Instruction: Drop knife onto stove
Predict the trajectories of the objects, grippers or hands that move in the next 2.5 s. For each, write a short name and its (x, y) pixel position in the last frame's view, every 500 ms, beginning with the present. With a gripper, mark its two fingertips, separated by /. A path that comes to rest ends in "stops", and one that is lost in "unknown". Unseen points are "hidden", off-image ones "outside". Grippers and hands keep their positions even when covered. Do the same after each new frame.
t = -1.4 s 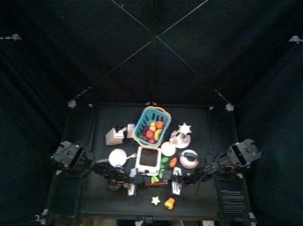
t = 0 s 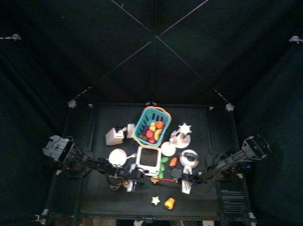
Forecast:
red toy knife: (164, 180) (160, 172) (156, 165) (152, 158) (152, 154) (152, 153)
left gripper: (145, 185)/(148, 173) (143, 182)/(146, 172) (140, 179)/(144, 170) (139, 176)/(142, 169) stops
right gripper: (169, 181)/(169, 178) (165, 174)/(166, 172) (162, 167)/(163, 165) (159, 161)/(160, 159) (157, 158)/(158, 155) (156, 157)/(157, 154)

